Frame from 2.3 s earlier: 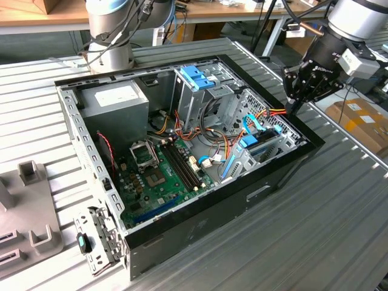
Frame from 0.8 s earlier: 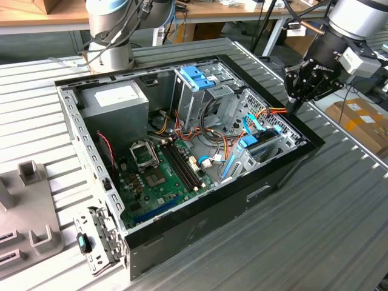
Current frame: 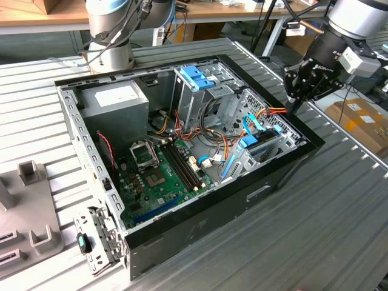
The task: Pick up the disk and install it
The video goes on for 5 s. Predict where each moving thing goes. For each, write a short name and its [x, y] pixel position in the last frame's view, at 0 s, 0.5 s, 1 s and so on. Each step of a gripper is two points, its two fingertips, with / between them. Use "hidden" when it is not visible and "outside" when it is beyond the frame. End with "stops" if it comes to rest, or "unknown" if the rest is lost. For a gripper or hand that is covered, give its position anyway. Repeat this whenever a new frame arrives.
SATA power cable connector: [289, 113] [284, 114] [279, 115] [277, 116] [276, 116] stops
gripper: [289, 108]/[292, 109] [286, 110]/[288, 110] [280, 112]/[283, 113] [276, 114]/[279, 114] stops

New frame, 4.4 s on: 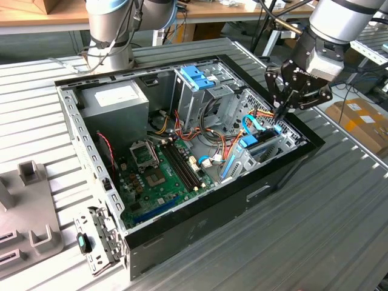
SATA power cable connector: [276, 118] [276, 119] [276, 119] [276, 119] [275, 119] [275, 120] [275, 120] [273, 121] [272, 122] stops

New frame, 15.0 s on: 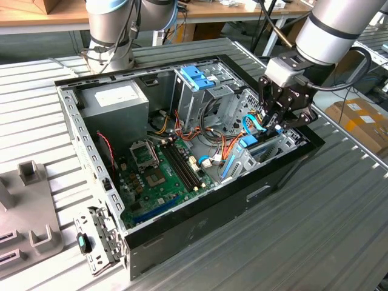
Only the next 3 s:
gripper: [264, 125]/[271, 131] [266, 122]/[272, 129] [269, 116]/[276, 122] stops

